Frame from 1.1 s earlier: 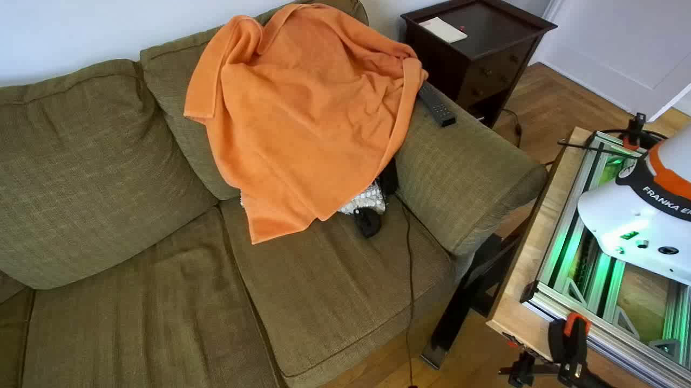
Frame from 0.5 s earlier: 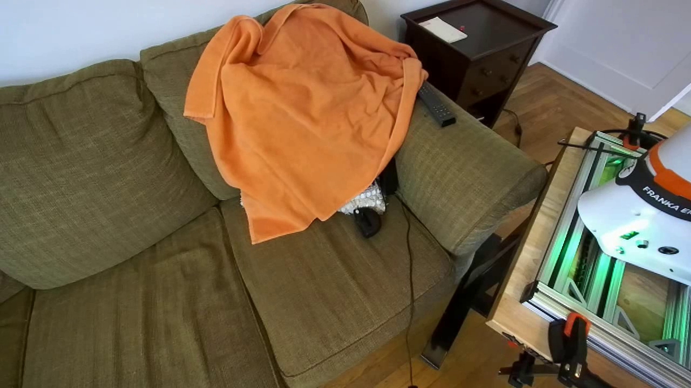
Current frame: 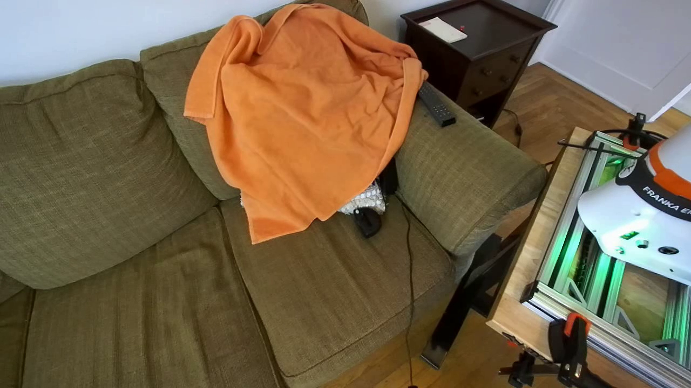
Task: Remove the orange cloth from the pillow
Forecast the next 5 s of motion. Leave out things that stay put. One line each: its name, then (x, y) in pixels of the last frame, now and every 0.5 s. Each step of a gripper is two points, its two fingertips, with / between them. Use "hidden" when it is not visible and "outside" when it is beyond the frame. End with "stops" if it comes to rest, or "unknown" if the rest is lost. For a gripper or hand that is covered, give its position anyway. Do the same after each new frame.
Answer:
gripper: outside outside outside/(348, 24) (347, 15)/(343, 42) (338, 26)/(335, 54) (318, 48)/(315, 75) (310, 59)/(306, 84) (307, 67)/(304, 81) (304, 71)/(303, 75) (303, 70)/(303, 71) (305, 62)/(305, 63)

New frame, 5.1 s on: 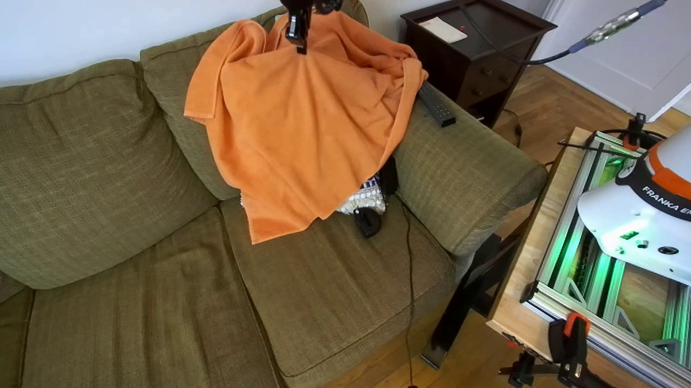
orange cloth: (304, 115) (296, 80) (295, 56) (291, 68) (278, 84) (190, 122) (84, 214) (104, 205) (202, 271) (219, 287) (219, 287)
gripper: (302, 50)/(302, 51) outside outside outside outside outside outside outside outside/(110, 39) (217, 40)/(241, 80) (309, 67)/(319, 89)

